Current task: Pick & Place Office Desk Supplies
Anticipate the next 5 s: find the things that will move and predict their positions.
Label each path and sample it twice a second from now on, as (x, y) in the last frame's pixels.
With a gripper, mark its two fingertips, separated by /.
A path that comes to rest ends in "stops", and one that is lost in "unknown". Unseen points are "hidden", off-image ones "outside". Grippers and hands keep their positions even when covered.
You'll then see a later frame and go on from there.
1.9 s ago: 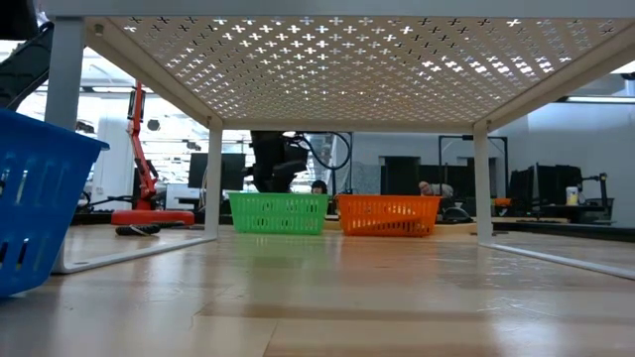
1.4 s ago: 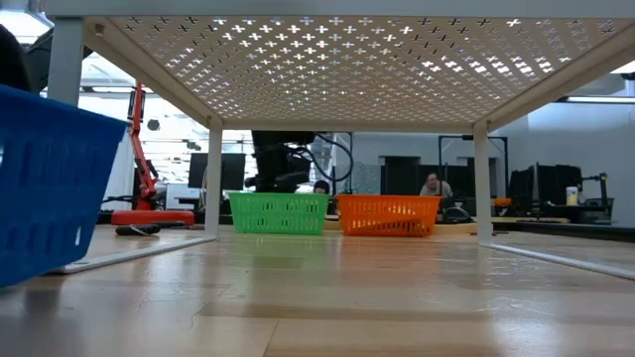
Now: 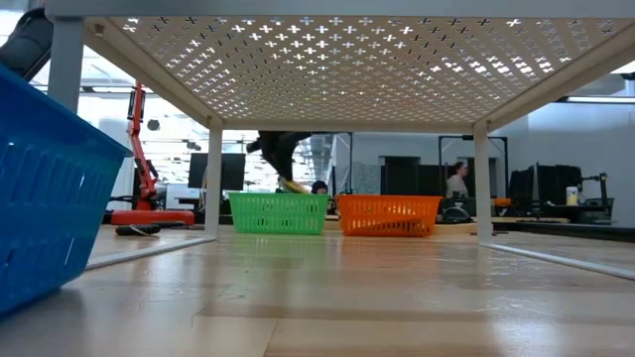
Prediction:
yellow utility knife: (297, 188) (328, 175) (359, 162) (349, 190) (377, 209) (382, 212) stops
coiled black cable: (168, 225) (168, 225) (168, 225) (168, 225) (168, 225) (168, 225) (168, 225) (168, 225) (168, 225) (170, 212) (150, 171)
left gripper: (286, 181)/(292, 179) (313, 167)/(319, 165) (340, 153)/(346, 150) (344, 153)/(353, 148) (289, 150)/(297, 148) (210, 148)/(219, 143) (159, 196)/(171, 190) (165, 220)/(182, 222) (165, 227)/(174, 227) (169, 215)/(177, 214) (145, 172)/(154, 170)

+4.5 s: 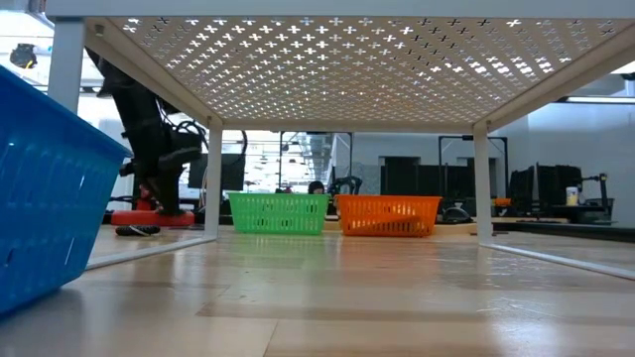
blue plastic basket: (42, 194) (42, 194) (42, 194) (42, 194) (42, 194) (42, 194) (42, 194) (45, 196) (51, 199) stops
coiled black cable: (170, 212) (150, 171) (71, 105) hidden hidden hidden hidden hidden hidden hidden hidden
left gripper: (169, 215)/(177, 214) (145, 172)/(154, 170) (65, 107)/(73, 104) outside outside outside outside outside (40, 124)/(54, 115) (33, 136)/(51, 129) (33, 171)/(57, 166)

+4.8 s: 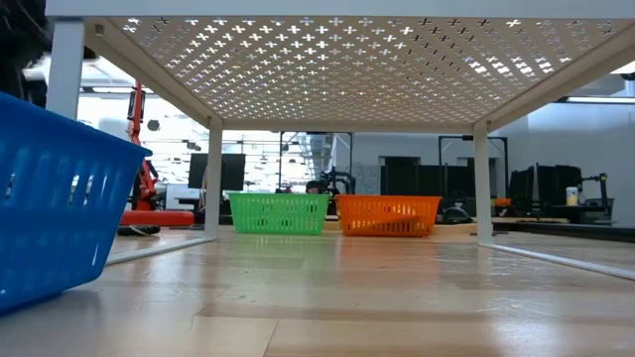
thick black cable bundle: hidden hidden hidden hidden hidden hidden (105, 245) (107, 245) (112, 244) (119, 242) hidden
left gripper: (25, 149)/(48, 144) (45, 203)/(71, 198) (60, 236)/(87, 230) (66, 243)/(91, 239) (71, 246)/(90, 243) (77, 246)/(90, 243) (75, 232)/(93, 228) (71, 220)/(97, 215) (84, 240)/(105, 236) (99, 242)/(109, 239) (74, 185)/(84, 181)

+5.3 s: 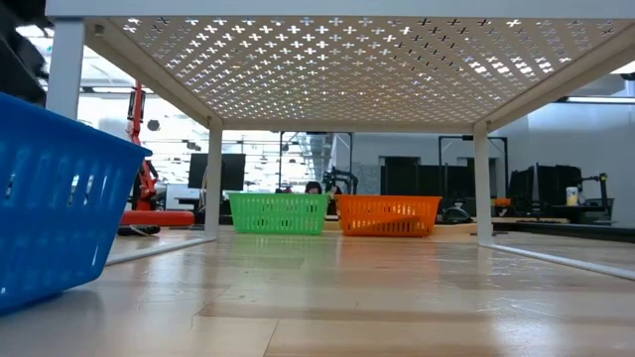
left gripper: (52, 129)/(62, 124) (36, 61)/(41, 56) outside outside outside outside outside outside outside outside (25, 109)/(42, 92)

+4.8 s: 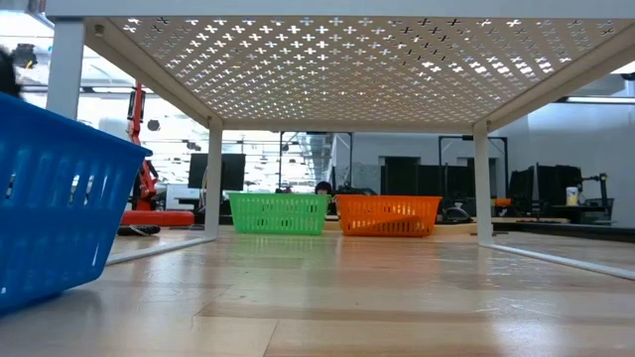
left gripper: outside (30, 111)/(46, 95) (42, 115)/(58, 101) (53, 117)/(76, 100) (76, 155)/(101, 143) (101, 201)/(124, 195) (121, 229)/(137, 227) (118, 213)/(128, 211) (91, 164)/(100, 159) (63, 115)/(71, 108) (47, 91)/(54, 82)

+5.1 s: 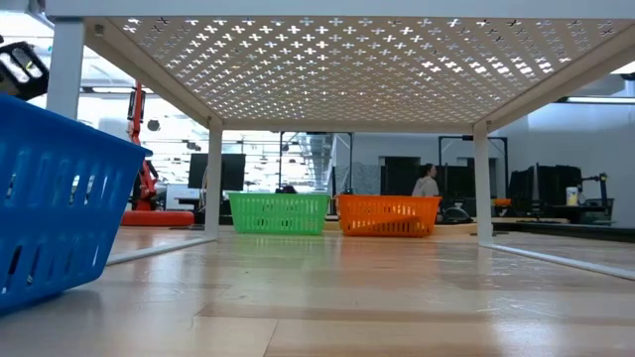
left gripper: (46, 89)/(52, 80) (25, 114)/(38, 99) (25, 119)/(44, 102) (45, 79)/(59, 60) (58, 55)/(67, 35) (58, 55)/(67, 35) (58, 55)/(67, 35) (58, 55)/(67, 35) (58, 55)/(68, 35) (59, 65)/(71, 47) (58, 107)/(77, 94)
right gripper: outside outside outside outside (441, 175)/(458, 178) (436, 210)/(454, 212) (436, 220)/(452, 221) (439, 223)/(450, 223) (440, 211)/(446, 212) (440, 165)/(446, 166) outside

